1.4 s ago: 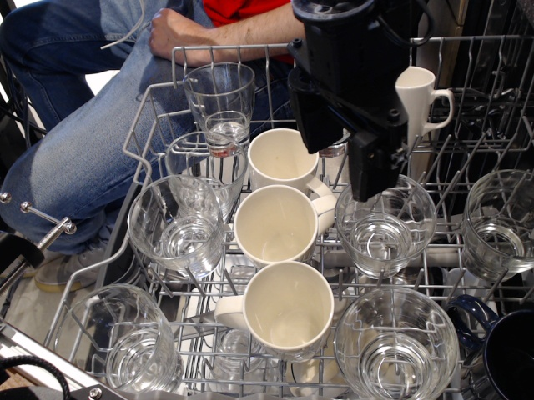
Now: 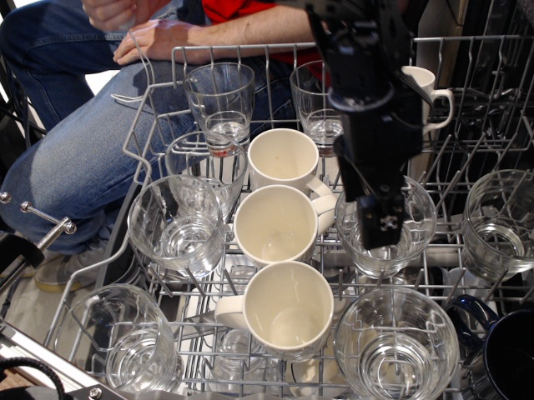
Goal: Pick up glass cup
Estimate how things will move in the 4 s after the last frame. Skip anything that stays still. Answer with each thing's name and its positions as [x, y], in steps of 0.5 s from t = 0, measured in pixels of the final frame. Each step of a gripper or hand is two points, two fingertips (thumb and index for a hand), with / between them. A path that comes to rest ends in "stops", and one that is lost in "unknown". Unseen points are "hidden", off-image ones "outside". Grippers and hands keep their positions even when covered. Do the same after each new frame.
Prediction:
wide clear glass cup: [396, 348] [396, 348] [396, 348] [396, 348] [396, 348] [420, 349] [420, 334] [420, 318] [436, 284]
black robot gripper: [352, 200]/[375, 248] [359, 256]/[381, 304] [368, 299]/[388, 350] [381, 314]/[399, 360] [399, 319]/[411, 342] [415, 322]/[423, 337] [414, 296]/[422, 310] [413, 271]/[421, 284] [427, 233]/[435, 245]
human hand on the left: outside outside [96, 2]/[98, 32] [107, 3]/[114, 38] [113, 6]/[127, 40] [119, 1]/[126, 30] outside outside outside
human hand on the right: [138, 28]/[115, 55] [144, 26]/[127, 52] [153, 25]/[136, 50] [158, 25]/[138, 50] [157, 25]/[133, 52] [151, 25]/[122, 56] [148, 25]/[123, 55] [144, 25]/[125, 54] [143, 24]/[124, 53]

